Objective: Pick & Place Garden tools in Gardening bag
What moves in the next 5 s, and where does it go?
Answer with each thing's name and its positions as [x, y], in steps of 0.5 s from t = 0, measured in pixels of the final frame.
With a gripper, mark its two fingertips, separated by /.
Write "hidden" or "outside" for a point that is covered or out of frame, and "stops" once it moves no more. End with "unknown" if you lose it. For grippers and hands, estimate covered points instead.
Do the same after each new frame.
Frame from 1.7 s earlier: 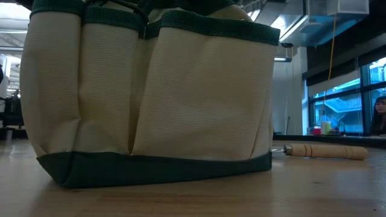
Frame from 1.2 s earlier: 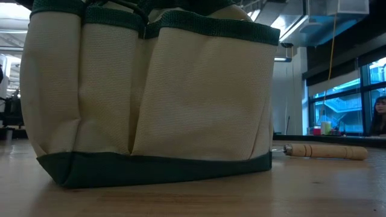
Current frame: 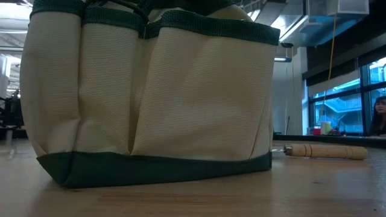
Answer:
wooden-handled metal trowel: hidden hidden hidden hidden hidden hidden hidden hidden hidden [176, 5] [197, 5]

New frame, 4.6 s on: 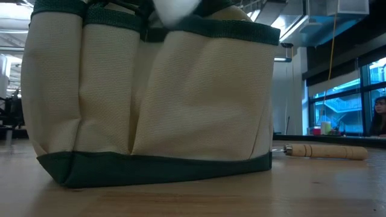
beige and green canvas gardening bag: [150, 92] [149, 93] [148, 93] [147, 93] [145, 93] [138, 93] [134, 92] [127, 91] [125, 90] stops
wooden-handled metal trowel: [176, 5] [202, 5] [212, 5] [203, 7] [205, 16] [186, 31] [179, 30] [170, 24] [169, 17] [165, 13] [167, 13]

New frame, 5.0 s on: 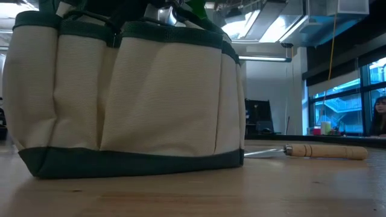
beige and green canvas gardening bag: [123, 89] [122, 89] [118, 89] [113, 88] [110, 89] [108, 90] [105, 90] [102, 91] [98, 92] [93, 92] [93, 90]
wooden-handled metal trowel: [167, 13] [167, 14] [161, 13] [156, 17] [160, 29] [164, 41] [166, 45] [168, 44] [170, 43] [153, 68] [171, 61]
black robot gripper: outside outside outside outside outside outside outside outside outside [187, 18]/[167, 7] [201, 16]/[184, 4]

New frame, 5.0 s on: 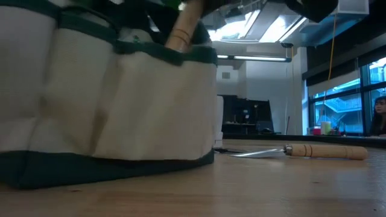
beige and green canvas gardening bag: [93, 90] [108, 91] [122, 91] [129, 92] [111, 92] [107, 92] stops
wooden-handled metal trowel: [171, 61] [188, 68] [204, 75] [214, 80] [202, 70] [196, 62] stops
black robot gripper: [201, 16]/[184, 4] [212, 24]/[195, 13] [223, 32]/[206, 22] [228, 38]/[211, 28] [220, 32]/[202, 20] outside outside outside outside outside outside

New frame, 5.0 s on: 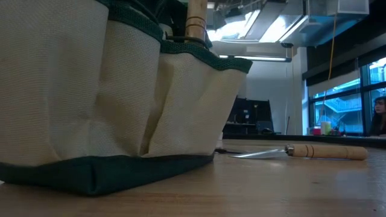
black robot gripper: outside outside outside [254, 35]/[259, 11] [240, 51]/[242, 29] [220, 59]/[219, 46] [218, 70]/[217, 59] [217, 75]/[216, 65] stops

